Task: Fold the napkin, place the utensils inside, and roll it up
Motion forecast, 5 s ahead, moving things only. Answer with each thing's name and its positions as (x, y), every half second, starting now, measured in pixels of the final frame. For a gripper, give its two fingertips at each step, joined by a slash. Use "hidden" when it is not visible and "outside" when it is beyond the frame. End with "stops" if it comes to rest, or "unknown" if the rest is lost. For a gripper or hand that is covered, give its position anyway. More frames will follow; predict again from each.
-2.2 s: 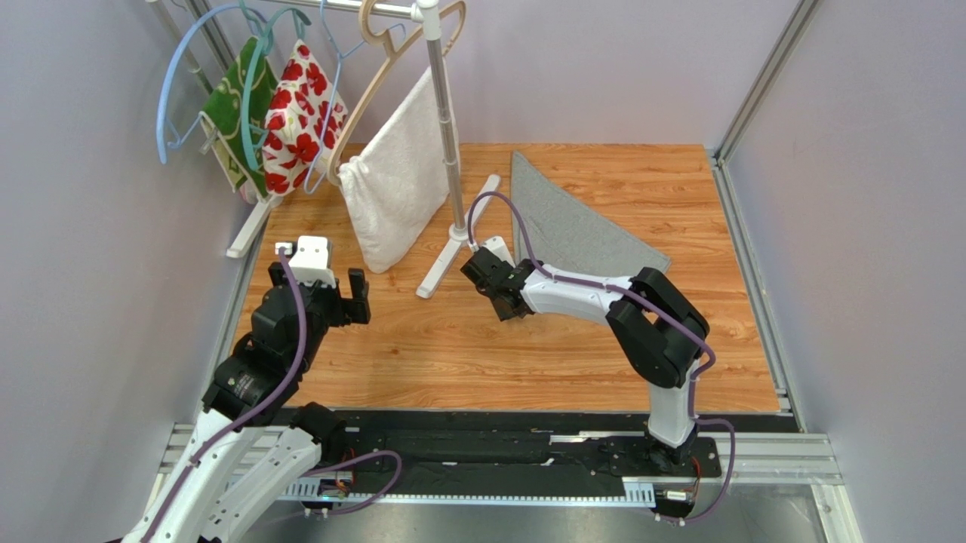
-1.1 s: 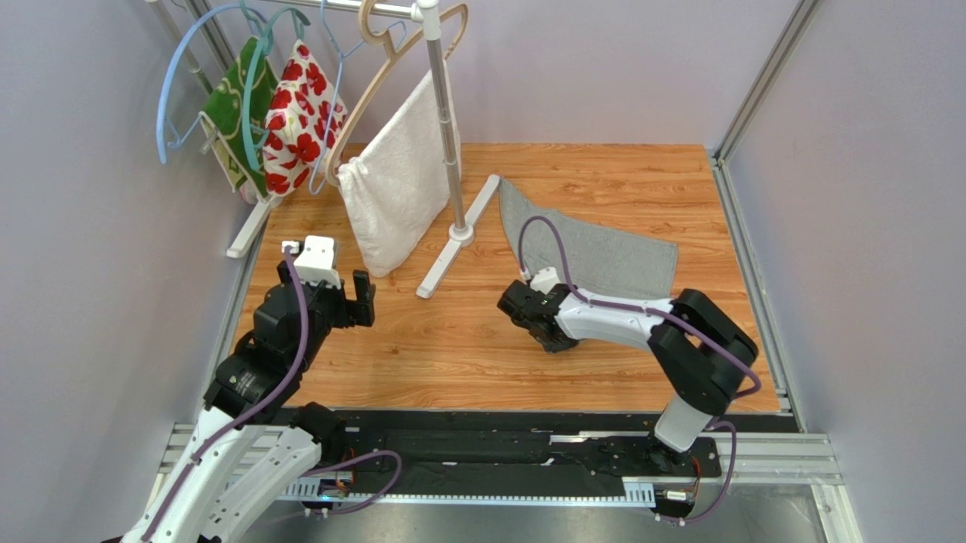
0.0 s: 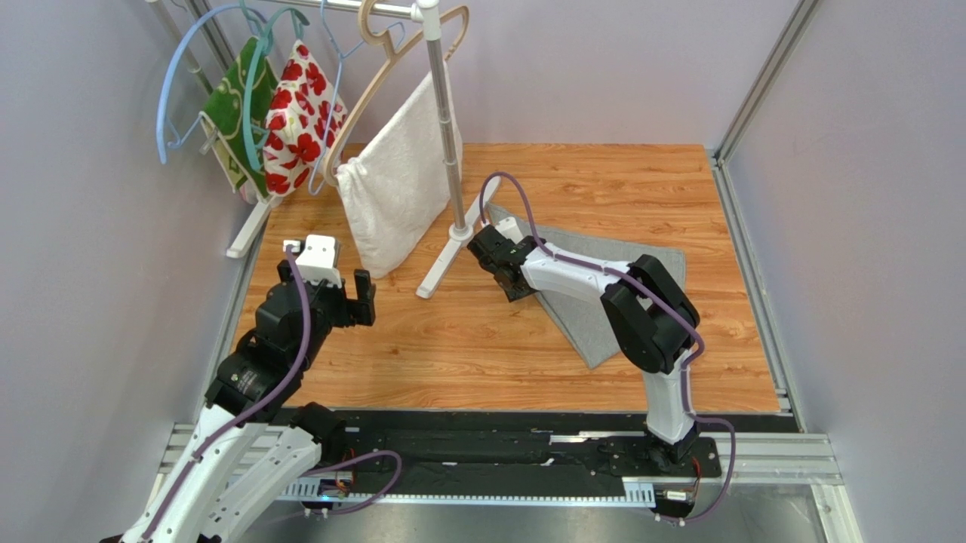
grey cloth napkin: (604, 282) (604, 282) (604, 282) (613, 301) (620, 318) (620, 320) (620, 320) (620, 320) (619, 320) (592, 317) (595, 323)
robot's right gripper: (526, 290)/(541, 283) (526, 287)/(538, 282) (534, 283)/(539, 281) (553, 304)/(553, 304) (568, 358)/(570, 357) (483, 314)/(495, 307) (468, 320)/(480, 313) (468, 320)/(478, 314) (470, 317)/(470, 317) (443, 309)/(443, 309) (492, 311)/(492, 311)

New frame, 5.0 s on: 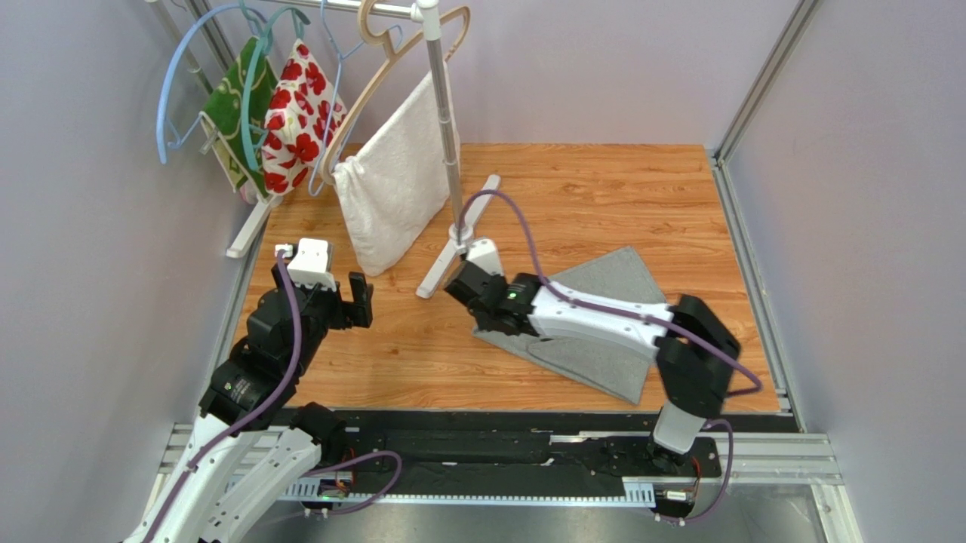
robot's left gripper: (324, 279)/(371, 284) (325, 279)/(371, 284) (327, 279)/(373, 285) (330, 279)/(376, 287) (334, 280)/(380, 288) (338, 280)/(383, 290) (343, 281)/(388, 291) (393, 285)/(430, 295) (481, 315)/(508, 323) (486, 311)/(514, 317) (441, 297)/(470, 298)
robot's right gripper: (492, 311)/(492, 311) (598, 352)/(598, 352) (618, 357)/(618, 357) (619, 363)/(619, 363) (619, 367)/(619, 367) (619, 375)/(619, 375) (608, 372)/(628, 376) (603, 352)/(640, 360) (635, 341)/(667, 366) (627, 345)/(653, 372) (602, 324)/(624, 347)

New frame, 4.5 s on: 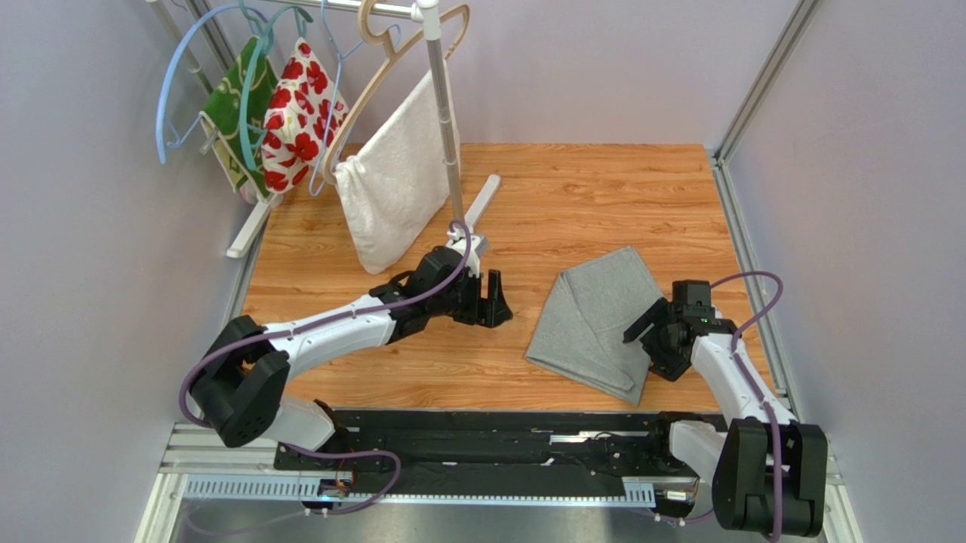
grey cloth napkin: (601, 324) (583, 314) (531, 300) stops
robot's left gripper: (483, 307)/(511, 313) (436, 297)/(465, 297) (416, 296)/(446, 295) (413, 305)/(444, 303) (405, 307)/(435, 303) (402, 306)/(432, 302) (401, 307)/(431, 302) (426, 315)/(452, 309) (451, 329)/(472, 323) (466, 332)/(468, 331) (457, 320)/(457, 320)
robot's right gripper: (625, 342)/(650, 368) (597, 323)/(619, 345) (541, 314)/(566, 332) (529, 309)/(562, 301) (508, 343)/(526, 323) (508, 359)/(522, 339) (515, 354)/(520, 345) (517, 352)/(519, 349) (518, 352)/(519, 350) (518, 352)/(519, 350) (498, 351)/(511, 331)

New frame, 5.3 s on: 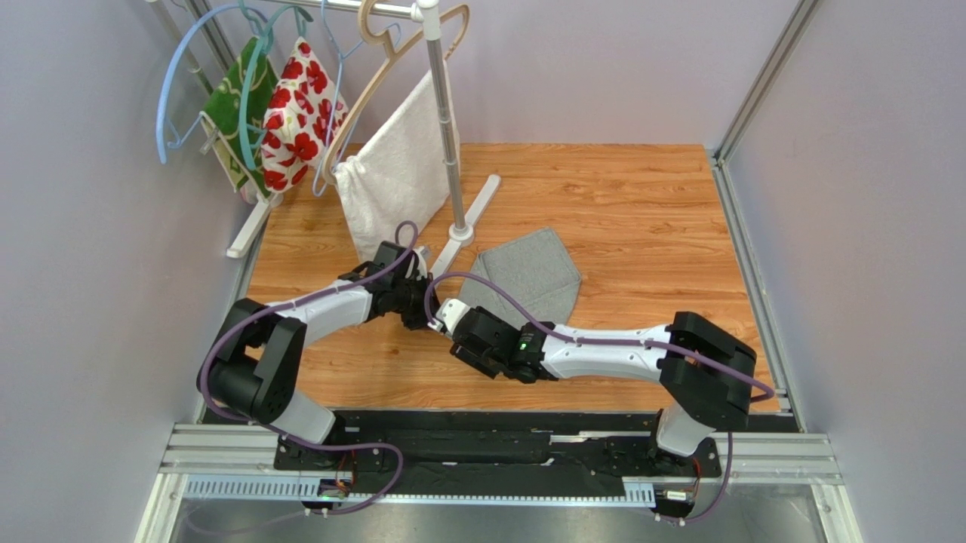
robot's left gripper: (449, 326)/(449, 326) (449, 326)/(449, 326) (436, 322)/(452, 317) (401, 320)/(426, 313) (412, 316)/(436, 311) (435, 314)/(459, 319) (450, 307)/(469, 311) (465, 334)/(484, 335) (479, 317)/(497, 317) stops
robot's right gripper: (484, 356)/(497, 336) (488, 353)/(494, 343) (490, 351)/(490, 351) (489, 357)/(489, 357) (496, 350)/(496, 350) (499, 339)/(499, 339) (499, 337)/(499, 337) (501, 334)/(501, 334) (501, 334)/(501, 334) (500, 333)/(503, 334) (500, 325)/(513, 325)

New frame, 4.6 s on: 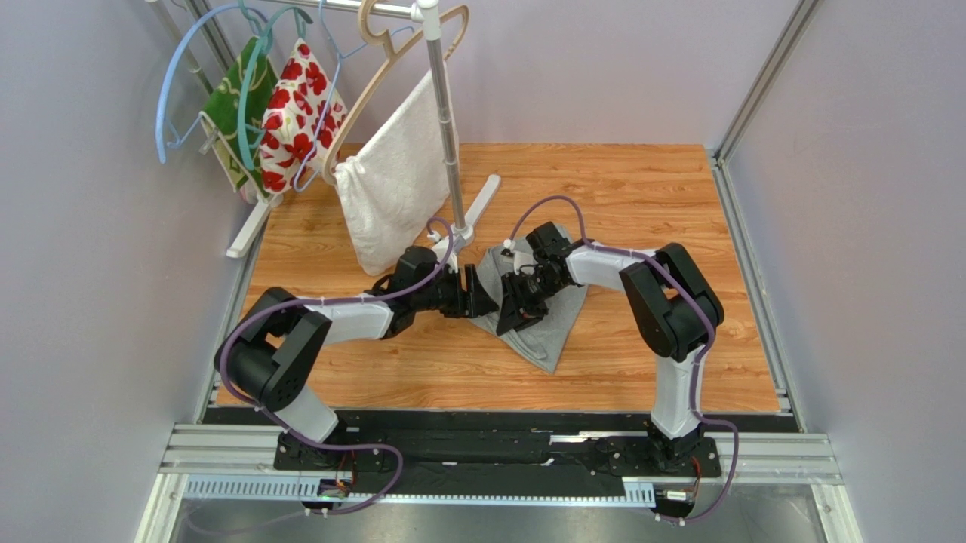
grey cloth napkin: (530, 296) (534, 293) (535, 292) (536, 291) (536, 291) (523, 302) (514, 311) stops
robot's left gripper: (481, 306)/(499, 307) (483, 310)/(500, 310) (483, 309)/(500, 309) (483, 309)/(500, 309) (483, 309)/(500, 309) (461, 307)/(483, 303) (426, 305)/(452, 305) (430, 322)/(455, 323) (442, 326)/(458, 327) (455, 327)/(455, 327) (450, 329)/(450, 329)
robot's right gripper: (499, 331)/(505, 332) (503, 327)/(517, 326) (501, 340)/(518, 328) (501, 339)/(519, 323) (509, 343)/(520, 331) (499, 346)/(499, 346) (499, 364)/(499, 364) (499, 362)/(499, 362) (497, 362)/(497, 362) (497, 361)/(497, 361) (494, 347)/(505, 343)

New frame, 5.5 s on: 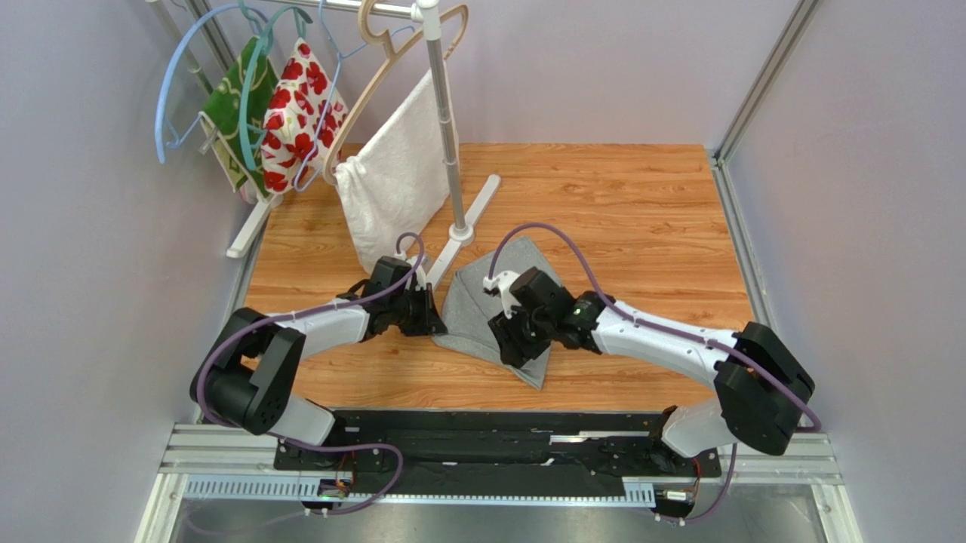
robot's left gripper: (445, 330)/(445, 330) (444, 330)/(444, 330) (442, 328)/(442, 328) (438, 325)/(438, 325) (437, 321)/(437, 321) (438, 320)/(438, 320) (440, 319)/(440, 319) (440, 319)/(440, 319) (421, 311)/(441, 309) (416, 317)/(437, 314) (418, 324)/(438, 320)
robot's right gripper: (503, 359)/(518, 346) (507, 374)/(520, 359) (517, 379)/(520, 375) (512, 375)/(512, 375) (510, 368)/(515, 366) (488, 359)/(502, 343) (469, 354)/(479, 337) (475, 348)/(481, 339) (474, 349)/(475, 347) (469, 355)/(469, 354) (470, 354)/(471, 354)

